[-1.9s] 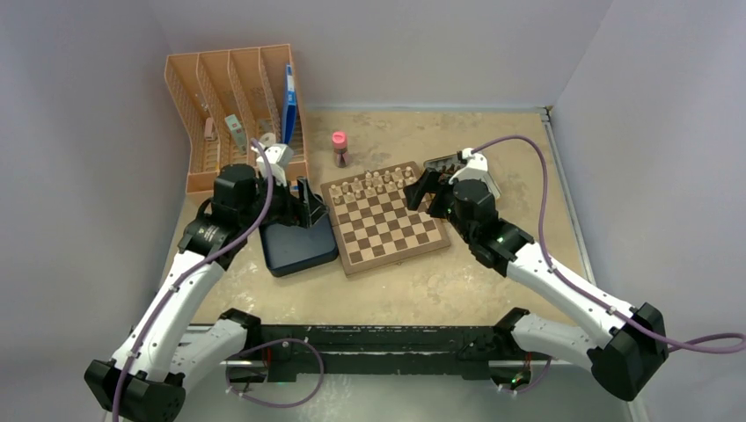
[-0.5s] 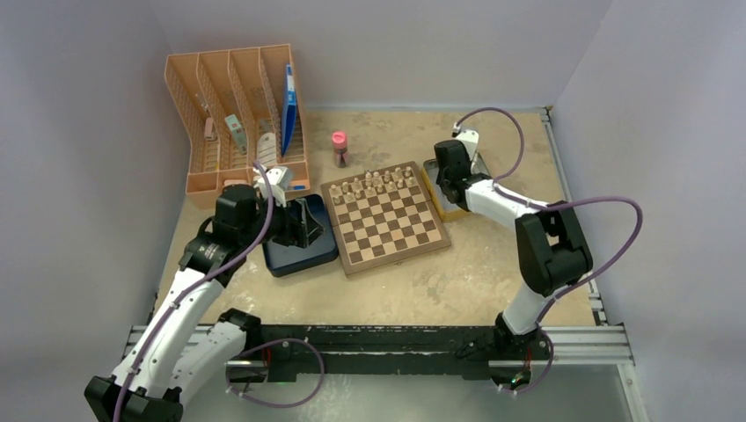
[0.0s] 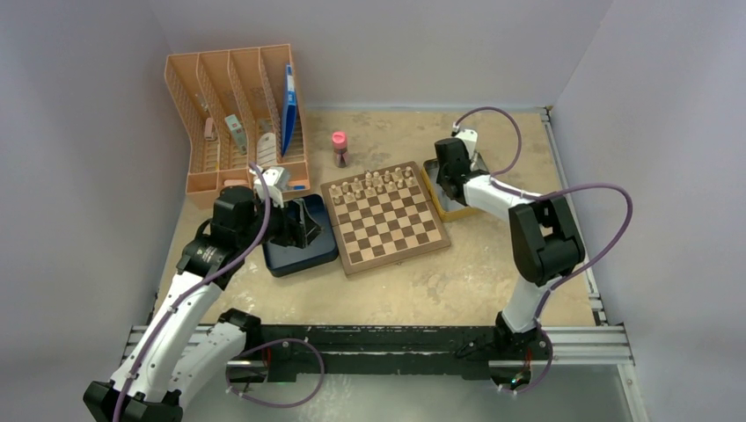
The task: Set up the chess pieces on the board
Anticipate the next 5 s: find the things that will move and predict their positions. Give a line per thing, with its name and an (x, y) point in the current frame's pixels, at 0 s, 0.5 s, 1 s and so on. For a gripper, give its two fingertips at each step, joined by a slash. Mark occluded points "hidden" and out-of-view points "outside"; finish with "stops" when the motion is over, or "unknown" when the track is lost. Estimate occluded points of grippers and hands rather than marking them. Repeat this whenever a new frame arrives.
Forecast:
robot's right gripper: (448, 175)/(454, 176) (446, 180)/(450, 180) (449, 179)/(452, 179) (453, 169)/(456, 170) (425, 178)/(428, 179) (425, 210)/(428, 211) (427, 214)/(430, 214) (430, 215)/(433, 215) (428, 219)/(430, 220) (413, 236)/(416, 236) (412, 237)/(414, 237)

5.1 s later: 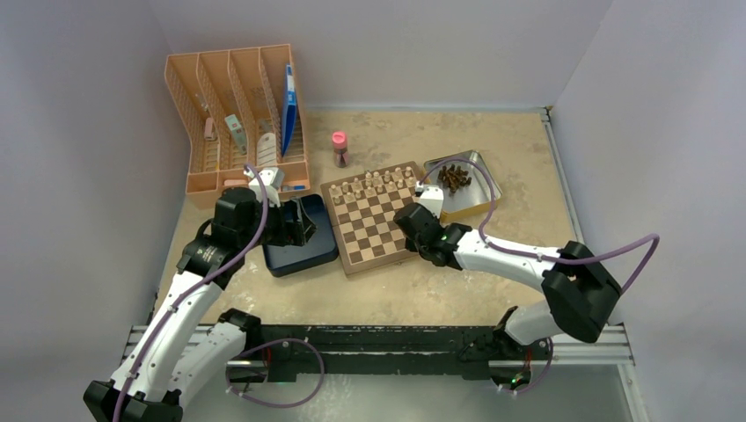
robot's right gripper: (412, 236)/(415, 236) (412, 234)/(415, 234) (411, 235)/(420, 236) (404, 226)/(420, 227) (430, 173)/(443, 175) (443, 175)/(453, 176) (452, 175)/(463, 176) (449, 181)/(459, 182) (451, 183)/(458, 184) (453, 186)/(457, 186) (449, 177)/(453, 177)

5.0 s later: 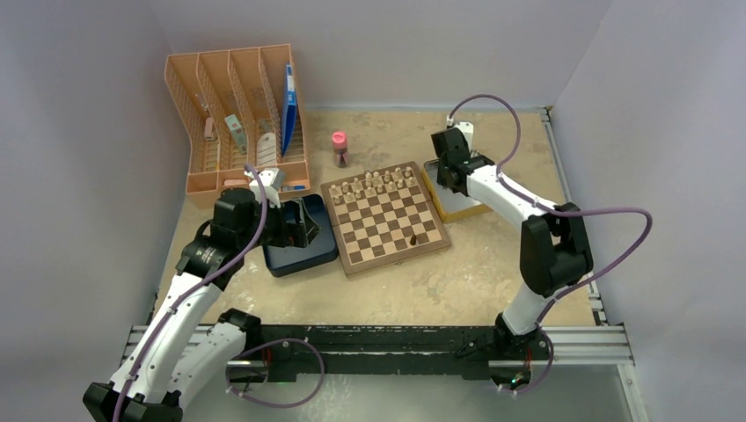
robot's right gripper: (449, 177)/(454, 177) (443, 193)/(448, 193) (430, 219)/(434, 219) (426, 228)/(430, 228) (424, 231)/(429, 231) (423, 231)/(427, 231) (421, 231)/(429, 232) (421, 226)/(429, 227) (430, 189)/(436, 189) (444, 167)/(451, 168) (437, 166)/(447, 167)

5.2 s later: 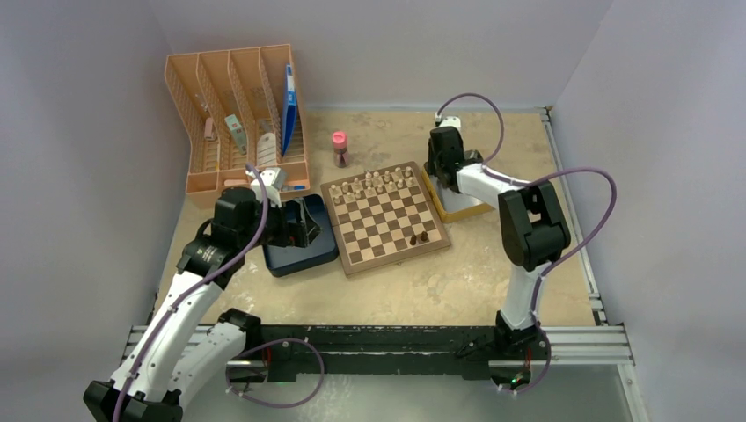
robot's right gripper: (436, 165)/(445, 164) (438, 169)/(444, 169) (441, 169)/(443, 169) (444, 171)/(446, 171) (431, 165)/(432, 165) (407, 185)/(408, 184) (378, 235)/(379, 234) (362, 250)/(364, 250) stops

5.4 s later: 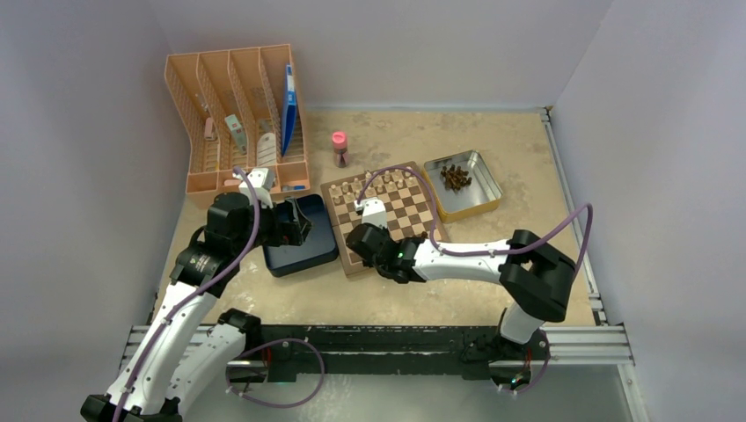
robot's right gripper: (366, 247)/(369, 247) (367, 246)/(369, 245) (365, 246)/(367, 245) (360, 247)/(370, 243) (350, 231)/(363, 227) (412, 167)/(424, 168) (439, 159)/(448, 160) (449, 160)/(456, 160) (450, 166)/(457, 166) (452, 169)/(459, 169) (453, 173)/(460, 172)

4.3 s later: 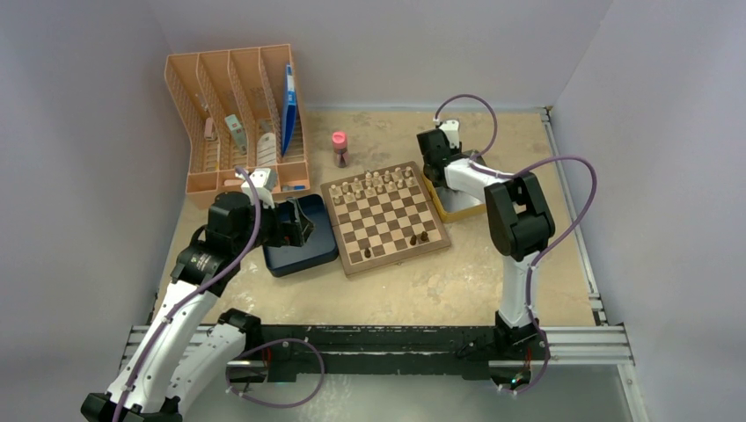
dark chess piece: hidden hidden hidden hidden hidden hidden hidden hidden (399, 196) (388, 213) (379, 223)
robot's right gripper: (452, 169)/(459, 169) (453, 172)/(460, 172) (449, 164)/(456, 164) (444, 169)/(452, 169) (445, 172)/(452, 171) (447, 175)/(452, 174) (443, 169)/(447, 169) (420, 166)/(424, 166) (394, 208)/(397, 207) (376, 215)/(379, 213) (370, 228)/(374, 227)

